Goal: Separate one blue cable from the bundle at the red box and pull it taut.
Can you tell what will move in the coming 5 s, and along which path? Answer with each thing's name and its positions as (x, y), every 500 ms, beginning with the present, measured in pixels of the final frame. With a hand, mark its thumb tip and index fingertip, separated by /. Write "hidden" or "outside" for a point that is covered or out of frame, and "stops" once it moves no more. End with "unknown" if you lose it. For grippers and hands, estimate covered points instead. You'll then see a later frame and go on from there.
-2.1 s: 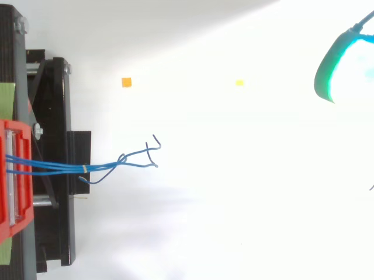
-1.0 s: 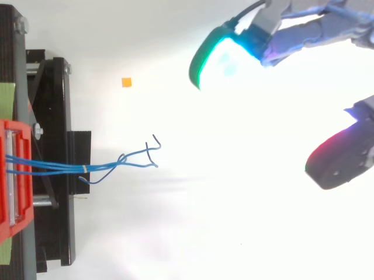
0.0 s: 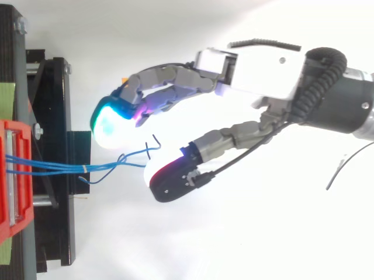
blue cable bundle: (88, 167) (88, 167) (88, 167) (87, 170) (87, 171) (87, 170) (88, 170) (89, 167) (90, 166) (92, 171) (95, 173)
robot hand with glowing fingertips: (146, 183)/(108, 147) (129, 191)/(96, 160) (122, 195)/(94, 169) (113, 204)/(87, 179) (101, 207)/(77, 187) (91, 207)/(73, 195) (93, 220)/(76, 207) (94, 211)/(77, 200) (92, 205)/(77, 192) (83, 197)/(74, 199) (82, 199)/(77, 200)

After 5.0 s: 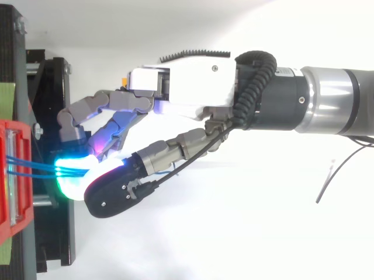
blue cable bundle: (95, 173) (94, 178) (95, 181) (94, 179) (95, 174) (96, 169) (97, 165) (98, 162) (98, 161) stops
robot hand with glowing fingertips: (82, 199)/(77, 200) (85, 208)/(80, 205) (87, 208)/(82, 208) (84, 204)/(82, 206) (85, 200)/(83, 200) (84, 194)/(83, 196) (89, 195)/(85, 193) (101, 206)/(89, 191) (97, 198)/(89, 189) (99, 199)/(91, 189) (100, 198)/(95, 187)

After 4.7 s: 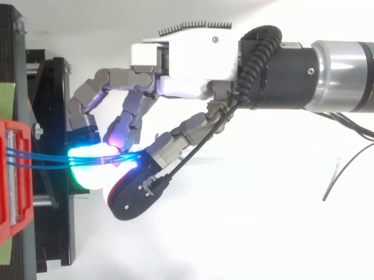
blue cable bundle: (99, 160) (99, 158) (100, 156) (101, 155) (103, 152) stops
robot hand with glowing fingertips: (105, 205)/(92, 188) (97, 193)/(96, 186) (93, 187)/(99, 185) (96, 192)/(100, 184) (85, 175)/(100, 181) (87, 178)/(104, 181) (89, 169)/(106, 180) (98, 183)/(105, 178) (102, 188)/(103, 178) (91, 172)/(101, 178) (103, 191)/(103, 177)

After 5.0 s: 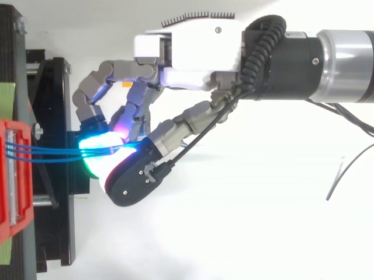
robot hand with glowing fingertips: (103, 191)/(103, 177) (100, 188)/(105, 176) (97, 184)/(107, 175) (99, 186)/(107, 173) (100, 185)/(102, 176) (97, 181)/(103, 175) (102, 188)/(104, 175) (102, 185)/(101, 176) (92, 174)/(102, 175) (105, 189)/(104, 174) (105, 185)/(106, 172)

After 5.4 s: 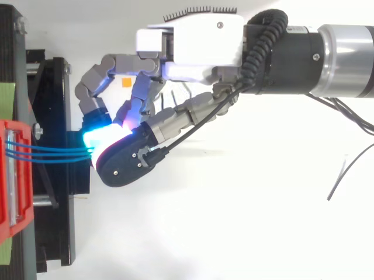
robot hand with glowing fingertips: (94, 169)/(109, 169) (98, 171)/(114, 166) (97, 167)/(110, 168) (105, 179)/(101, 171) (104, 181)/(97, 173) (96, 171)/(98, 174) (105, 183)/(103, 171) (102, 179)/(102, 172) (97, 171)/(99, 174) (96, 168)/(99, 174) (97, 166)/(100, 174)

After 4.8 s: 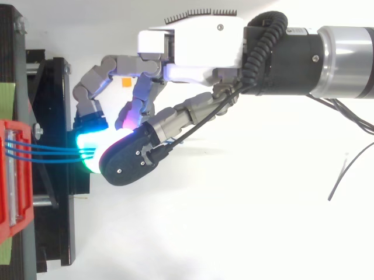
robot hand with glowing fingertips: (96, 167)/(100, 173) (98, 168)/(101, 175) (102, 179)/(104, 175) (97, 174)/(106, 175) (98, 176)/(107, 176) (103, 183)/(108, 177) (96, 175)/(107, 177) (98, 175)/(109, 176) (107, 187)/(109, 176) (116, 200)/(108, 177) (113, 199)/(101, 179)

